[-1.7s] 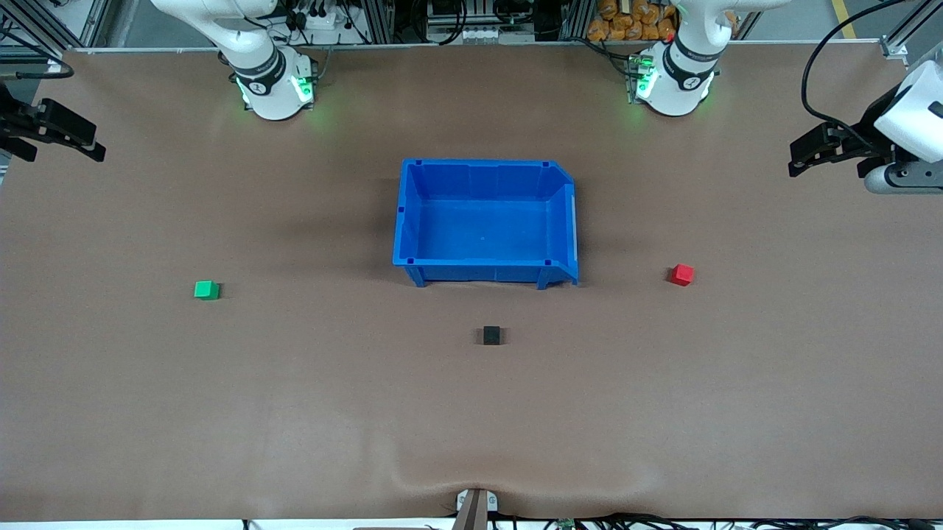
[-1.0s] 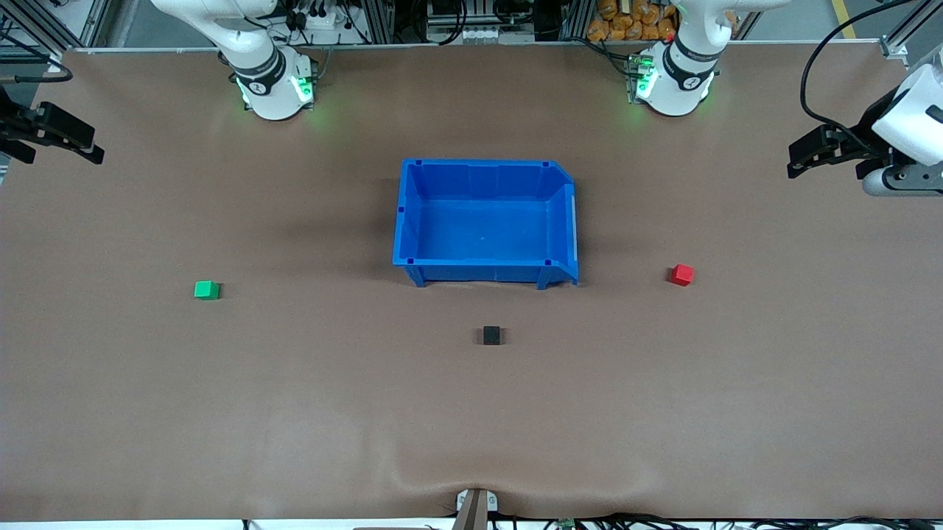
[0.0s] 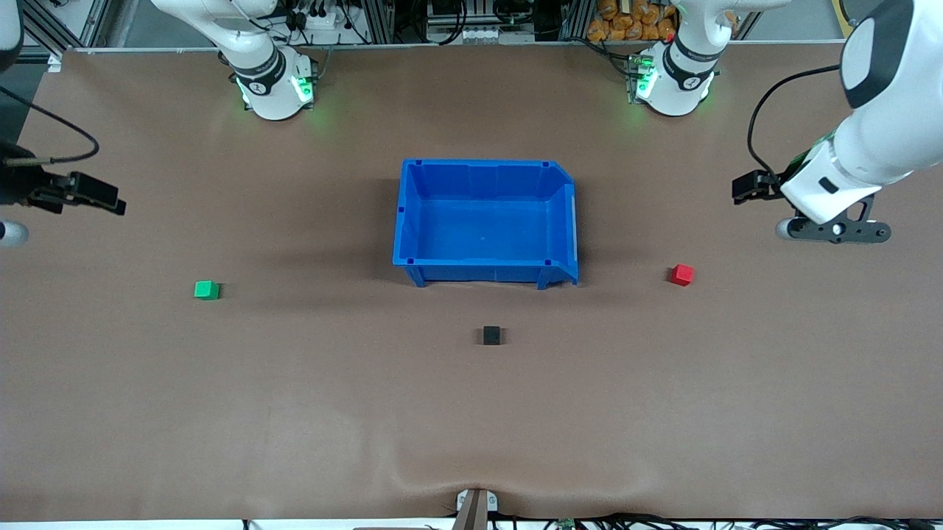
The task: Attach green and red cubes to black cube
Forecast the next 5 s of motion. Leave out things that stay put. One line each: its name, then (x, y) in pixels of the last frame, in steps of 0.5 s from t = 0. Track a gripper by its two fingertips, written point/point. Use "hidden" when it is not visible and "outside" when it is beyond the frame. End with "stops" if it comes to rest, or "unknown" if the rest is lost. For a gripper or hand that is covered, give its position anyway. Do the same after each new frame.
green cube: (208, 290) (208, 290) (208, 290) (208, 290) (208, 290) (208, 290) (208, 290) (208, 291) (207, 294) (206, 297) (232, 307)
red cube: (681, 275) (681, 275) (681, 275) (681, 275) (681, 275) hidden hidden hidden hidden (678, 290) (651, 302)
robot's left gripper: (741, 204)/(796, 206) (721, 226)/(772, 228) (696, 249)/(741, 252) (677, 267)/(719, 275) (668, 273)/(707, 282) (668, 275)/(706, 284) (666, 277)/(701, 285) (672, 279)/(688, 282) (673, 288)/(689, 287) (675, 297)/(691, 292) (658, 310)/(671, 299)
robot's right gripper: (65, 206)/(122, 208) (80, 240)/(134, 243) (101, 267)/(150, 271) (121, 283)/(167, 289) (143, 289)/(184, 295) (166, 288)/(204, 295) (181, 291)/(215, 295) (196, 286)/(219, 288) (200, 288)/(215, 289) (197, 292)/(212, 295) (217, 306)/(230, 313)

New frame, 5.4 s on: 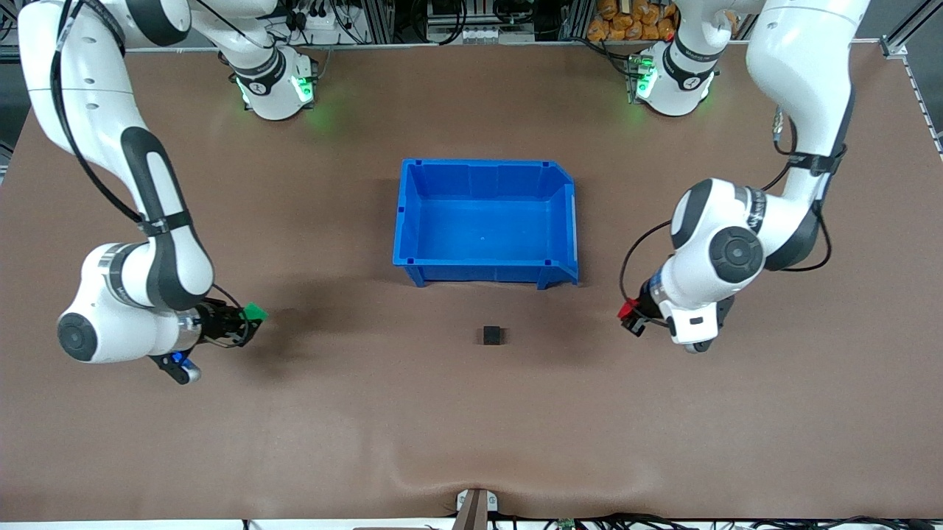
green cube: (253, 315) (291, 318) (329, 330) (364, 341) (387, 346) (405, 348) (426, 347) (448, 347) (465, 340) (469, 337) (471, 334)
red cube: (629, 312) (580, 321) (550, 321) (536, 320) (523, 323) (517, 330) (512, 336) (506, 338) stops
robot's left gripper: (629, 321)/(637, 306) (582, 328)/(583, 310) (552, 326)/(552, 309) (537, 323)/(537, 307) (523, 326)/(523, 310) (522, 336)/(522, 319) (516, 342)/(516, 326) (508, 344)/(508, 328) (505, 349)/(506, 318) (521, 356)/(521, 315) (569, 371)/(573, 327)
robot's right gripper: (248, 309)/(260, 319) (286, 312)/(296, 325) (326, 324)/(333, 340) (362, 334)/(366, 350) (387, 341)/(390, 357) (401, 345)/(403, 362) (425, 339)/(426, 356) (448, 341)/(448, 358) (462, 334)/(463, 351) (469, 327)/(470, 343) (462, 322)/(463, 356)

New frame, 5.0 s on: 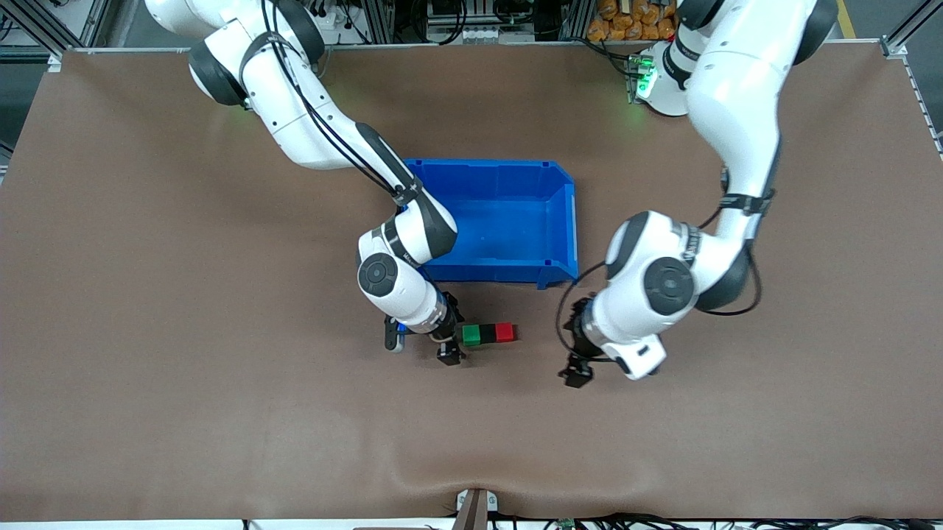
robot's left gripper: (569, 371)/(573, 327) (636, 356)/(653, 313) (711, 299)/(740, 263) (746, 236)/(789, 214) (774, 219)/(830, 212) (789, 197)/(854, 198) (780, 185)/(844, 189) (779, 181)/(844, 185) stops
robot's right gripper: (462, 322)/(463, 356) (436, 344)/(434, 384) (402, 364)/(397, 406) (350, 364)/(352, 407) (305, 360)/(314, 402) (239, 339)/(257, 379) (167, 312)/(199, 343) (121, 266)/(168, 285) (72, 222)/(125, 234) (53, 181)/(110, 192) (63, 170)/(122, 175)

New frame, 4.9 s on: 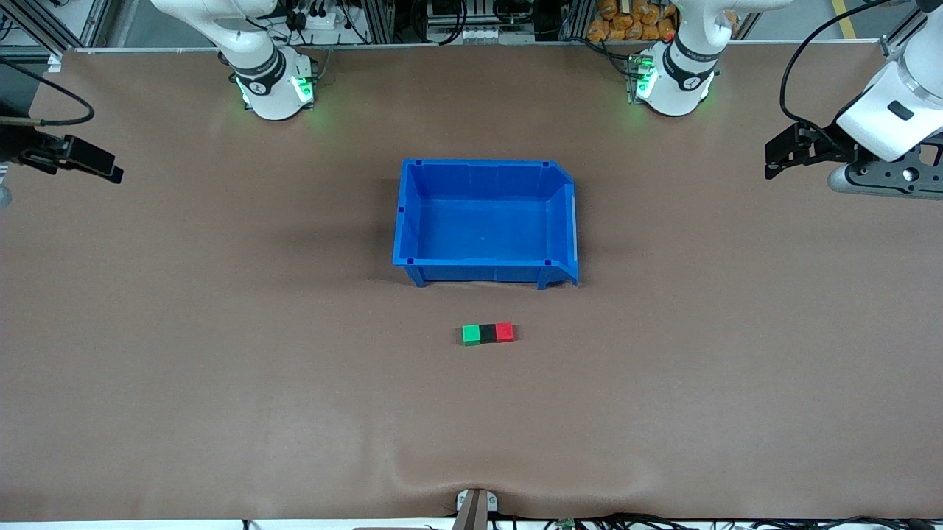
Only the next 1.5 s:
robot's right gripper: (60, 168)/(119, 177) (61, 169)/(122, 170) (40, 172)/(104, 174) (37, 175)/(102, 177)

